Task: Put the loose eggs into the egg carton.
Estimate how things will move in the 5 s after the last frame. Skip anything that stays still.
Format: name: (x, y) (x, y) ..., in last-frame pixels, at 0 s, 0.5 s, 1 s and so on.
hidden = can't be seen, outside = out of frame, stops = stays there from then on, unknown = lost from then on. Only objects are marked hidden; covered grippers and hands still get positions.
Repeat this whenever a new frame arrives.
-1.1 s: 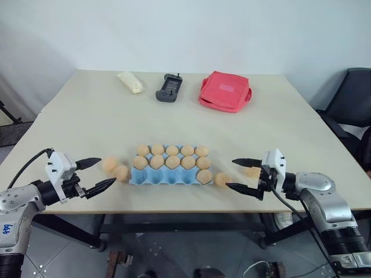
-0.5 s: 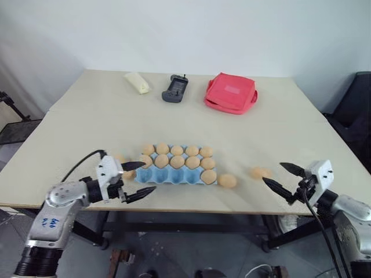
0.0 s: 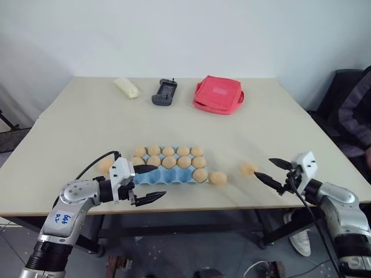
brown egg: (249, 169) (249, 169) (208, 166) (185, 176) (188, 177) (188, 176) (188, 176) (187, 176) (176, 174) (165, 177) (165, 177)
brown egg: (218, 178) (218, 180) (219, 179) hidden (223, 182) (223, 182) (223, 181) (224, 180) (176, 174) (165, 177) (165, 177)

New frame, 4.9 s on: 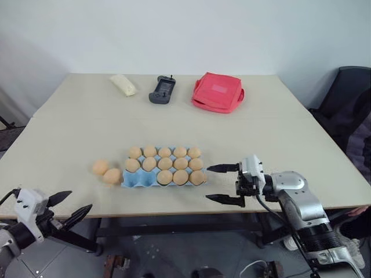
brown egg: (165, 177) (165, 177) (167, 175) (169, 175) (171, 174) (173, 174) (172, 174) (172, 174) (172, 175) (171, 175) (176, 174)
brown egg: (165, 177) (165, 177) (167, 175) (169, 175) (171, 174) (173, 174) (172, 174) (172, 174) (172, 175) (171, 175) (176, 174)

